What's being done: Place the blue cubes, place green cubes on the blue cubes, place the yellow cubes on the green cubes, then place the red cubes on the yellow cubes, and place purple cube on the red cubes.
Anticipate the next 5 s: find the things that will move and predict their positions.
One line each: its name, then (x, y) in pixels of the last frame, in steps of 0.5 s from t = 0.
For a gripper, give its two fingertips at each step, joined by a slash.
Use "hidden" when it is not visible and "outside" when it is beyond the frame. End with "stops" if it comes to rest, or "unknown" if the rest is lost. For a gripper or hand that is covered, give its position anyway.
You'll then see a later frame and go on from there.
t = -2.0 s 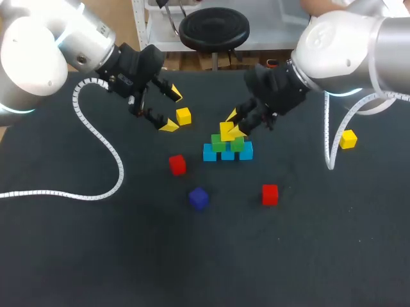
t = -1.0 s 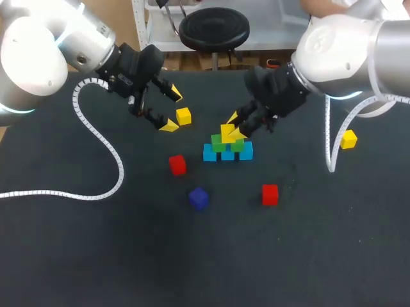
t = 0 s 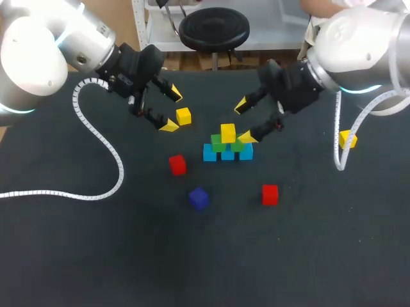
yellow cube: (347, 139) (347, 139) (347, 139) (347, 139) (347, 139) (347, 139) (347, 139) (347, 139) (345, 139) (335, 139) (322, 137)
robot's right gripper: (241, 139)/(238, 112) (273, 133)/(270, 104) (310, 135)/(308, 105) (357, 149)/(348, 118) (357, 143)/(349, 113) (362, 147)/(352, 117) (366, 146)/(354, 117) (357, 148)/(343, 121) (349, 141)/(343, 132) (339, 136)/(335, 128) (320, 140)/(317, 132)

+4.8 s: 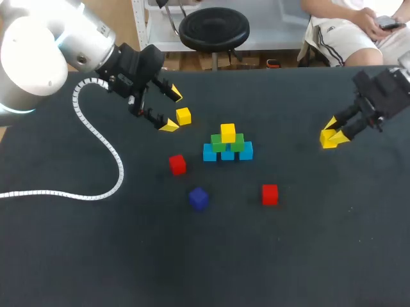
yellow cube: (329, 139) (312, 134) (302, 129) (291, 132) (276, 132) (256, 130) (248, 132) (247, 132) stops
robot's right gripper: (330, 141)/(327, 133) (312, 136)/(310, 127) (303, 132)/(301, 123) (303, 132)/(301, 123) (271, 134)/(269, 125) (255, 129)/(253, 119) (248, 134)/(247, 125) (247, 135)/(246, 125) stops

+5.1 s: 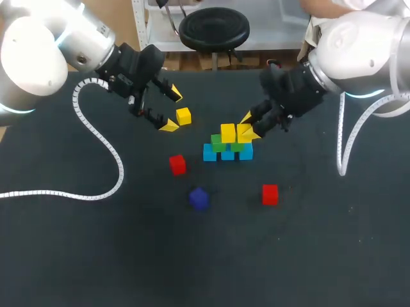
robot's right gripper: (245, 136)/(244, 127) (244, 137)/(243, 127) (244, 137)/(242, 128) (242, 136)/(241, 127) (242, 137)/(240, 127) (244, 137)/(242, 120) (253, 133)/(252, 128) (260, 131)/(259, 131) (255, 134)/(255, 134) (256, 136)/(256, 136) (259, 132)/(259, 132)

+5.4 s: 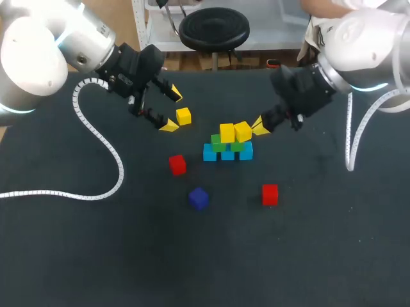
robot's right gripper: (254, 132)/(254, 131) (253, 133)/(253, 133) (254, 134)/(254, 133) (254, 134)/(254, 134) (253, 136)/(253, 136) (253, 136)/(253, 136) (256, 135)/(256, 135) (266, 129)/(265, 122) (283, 133)/(276, 106) (288, 135)/(281, 106) (293, 135)/(284, 107)

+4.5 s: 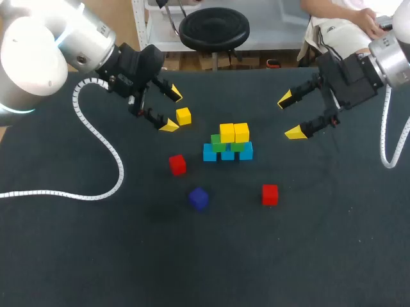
robot's left gripper: (178, 100)/(175, 127) (178, 100)/(175, 127) (177, 99)/(174, 127) (173, 103)/(174, 127) (174, 99)/(176, 119) (173, 110)/(178, 128) (176, 108)/(182, 127) (176, 106)/(184, 125) (177, 108)/(185, 127) (179, 110)/(186, 126) (179, 115)/(182, 122)

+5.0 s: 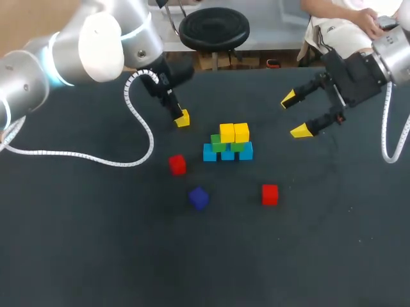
yellow cube: (182, 118) (179, 118) (175, 119) (172, 119) (172, 119) (172, 119) (171, 122) (177, 126) (182, 129) (187, 132) (188, 130)
robot's left gripper: (179, 115)/(182, 122) (176, 115)/(177, 123) (173, 111)/(173, 120) (169, 114)/(169, 123) (169, 114)/(169, 124) (169, 114)/(169, 124) (169, 117)/(169, 126) (177, 118)/(177, 126) (181, 119)/(183, 127) (185, 127)/(185, 135) (186, 125)/(187, 133)

